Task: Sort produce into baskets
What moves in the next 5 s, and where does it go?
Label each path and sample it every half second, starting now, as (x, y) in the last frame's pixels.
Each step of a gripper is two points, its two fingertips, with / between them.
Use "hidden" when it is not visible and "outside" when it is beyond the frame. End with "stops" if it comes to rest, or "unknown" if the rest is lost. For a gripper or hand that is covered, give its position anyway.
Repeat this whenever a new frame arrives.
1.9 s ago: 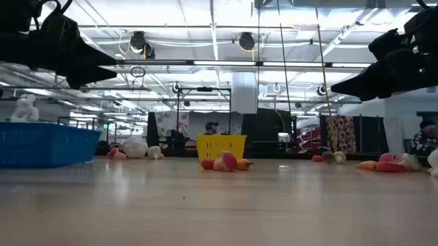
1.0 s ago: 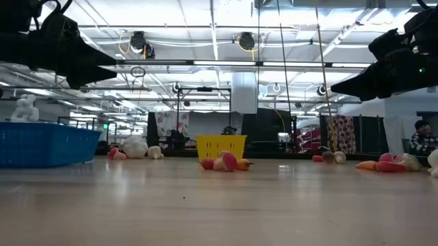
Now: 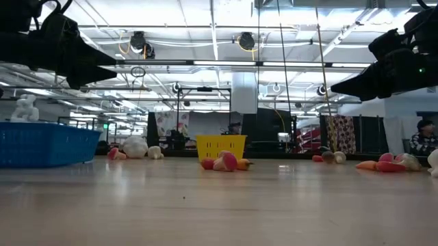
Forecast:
robot's left gripper: (117, 76)/(115, 64) (117, 76)/(115, 64) (117, 76)/(115, 64) (117, 76)/(115, 64) (116, 77)/(116, 62) (116, 77)/(117, 62) (124, 66)/(122, 51) (157, 63)/(155, 53) (191, 72)/(187, 65) (230, 97)/(228, 93) (232, 128)/(229, 129)
robot's right gripper: (331, 90)/(331, 90) (331, 90)/(331, 90) (331, 90)/(331, 90) (331, 90)/(331, 90) (330, 89)/(330, 89) (329, 77)/(329, 77) (323, 62)/(323, 63) (304, 50)/(303, 53) (286, 71)/(284, 72) (296, 59)/(291, 64) (303, 52)/(297, 58)

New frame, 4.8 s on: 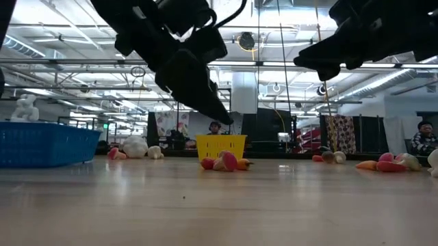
red-capped toy mushroom: (223, 159) (223, 160) (223, 161) (222, 160) (221, 160) (219, 155) (217, 146) (214, 137) hidden hidden hidden
red toy chili pepper: (207, 164) (207, 164) (207, 164) (207, 163) (207, 163) (201, 163) (191, 163) (182, 163) (178, 163) stops
robot's left gripper: (232, 124)/(229, 123) (230, 144)/(227, 147) (232, 156)/(229, 160) (229, 159)/(226, 162) (228, 160)/(225, 163) (231, 169)/(229, 172) (229, 171)/(227, 174) (225, 162)/(224, 163) (160, 107)/(156, 105) (86, 112)/(83, 111) (54, 129)/(50, 130)
robot's right gripper: (300, 55)/(295, 61) (302, 55)/(296, 60) (303, 62)/(298, 67) (301, 64)/(297, 68) (301, 64)/(296, 68) (301, 64)/(297, 69) (301, 65)/(297, 69) (301, 64)/(296, 68) (300, 65)/(295, 69) (295, 51)/(291, 56) (295, 50)/(291, 55)

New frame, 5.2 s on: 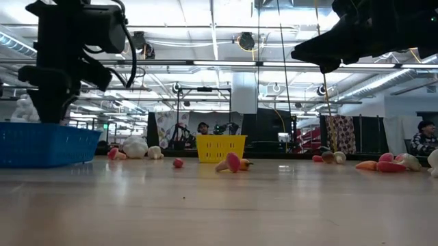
red-capped toy mushroom: (117, 154) (117, 154) (117, 154) (117, 154) (117, 154) (117, 154) (116, 153) (115, 150) (114, 147) (119, 129) (96, 112)
robot's left gripper: (54, 134)/(51, 135) (65, 133)/(58, 134) (114, 106)/(113, 105) (126, 135)/(122, 137) (117, 139)/(113, 141) (121, 144)/(116, 148) (119, 156)/(115, 160) (116, 160)/(114, 163) (112, 157)/(111, 158) (121, 133)/(121, 133) (91, 114)/(90, 111)
robot's right gripper: (295, 50)/(291, 55) (295, 52)/(291, 56) (295, 52)/(291, 56) (297, 60)/(293, 65) (295, 70)/(292, 73) (293, 73)/(291, 75) (293, 73)/(291, 75) (293, 73)/(291, 75) (293, 73)/(291, 75) (293, 72)/(290, 74) (291, 64)/(288, 68)

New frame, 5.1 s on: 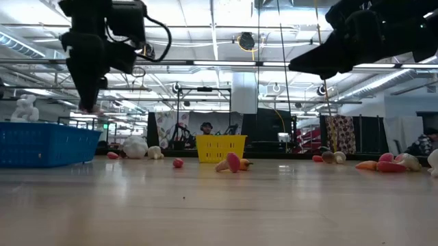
red-capped toy mushroom: (90, 109) (60, 120) hidden hidden hidden hidden hidden hidden hidden hidden hidden
red-capped toy mushroom: (389, 161) (389, 161) (389, 161) (389, 161) (389, 161) (389, 161) (389, 161) (389, 161) (390, 162) (375, 153) (307, 112)
robot's left gripper: (88, 112)/(87, 110) (63, 127)/(60, 125) (72, 129)/(67, 126) (159, 98)/(155, 91) (193, 58)/(190, 51) (193, 58)/(190, 52) (195, 57)/(192, 53) (194, 61)/(191, 57) (194, 61)/(191, 57) (194, 61)/(191, 57) (195, 64)/(190, 62)
robot's right gripper: (290, 64)/(288, 67) (290, 63)/(288, 67) (290, 63)/(288, 67) (290, 63)/(288, 67) (301, 73)/(300, 78) (371, 111)/(370, 113) (379, 138)/(374, 135) (390, 163)/(386, 159) (393, 173)/(390, 170) (375, 162)/(374, 161) (300, 116)/(300, 119)

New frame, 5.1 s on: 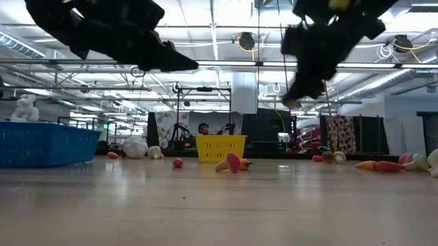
red-capped toy mushroom: (291, 102) (262, 71) (260, 73) (259, 70) (256, 66) (252, 55) (249, 48) (247, 47) (244, 48) (215, 57) (149, 77)
robot's left gripper: (199, 67)/(194, 66) (229, 37)/(227, 44) (251, 44)/(249, 58) (251, 46)/(248, 63) (259, 47)/(254, 78) (258, 40)/(255, 74) (257, 40)/(255, 70) (257, 40)/(257, 58) (255, 43)/(255, 59) (229, 66)/(230, 81) (150, 83)/(147, 90)
robot's right gripper: (281, 98)/(281, 102) (257, 74)/(255, 80) (256, 66)/(253, 73) (256, 66)/(253, 73) (252, 60)/(249, 66) (245, 44)/(243, 52) (244, 41)/(242, 50) (244, 40)/(242, 49) (245, 38)/(240, 54) (257, 74)/(253, 88) (258, 75)/(253, 87)

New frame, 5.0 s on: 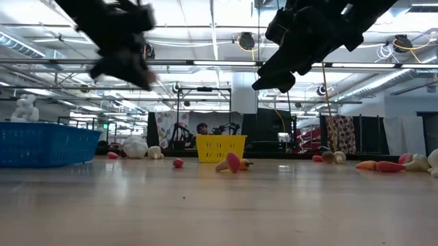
red-capped toy mushroom: (149, 77) (77, 96) (60, 114) hidden hidden hidden hidden hidden hidden hidden hidden
robot's left gripper: (150, 83)/(147, 90) (68, 108)/(61, 106) (61, 124)/(53, 126) (79, 120)/(68, 123) (181, 57)/(180, 51) (204, 51)/(202, 50) (218, 37)/(218, 35) (220, 42)/(217, 40) (220, 42)/(217, 40) (220, 42)/(217, 40) (221, 40)/(216, 37)
robot's right gripper: (258, 75)/(253, 87) (255, 70)/(249, 82) (263, 73)/(255, 86) (261, 71)/(255, 86) (288, 75)/(283, 99) (320, 56)/(314, 85) outside outside outside outside outside

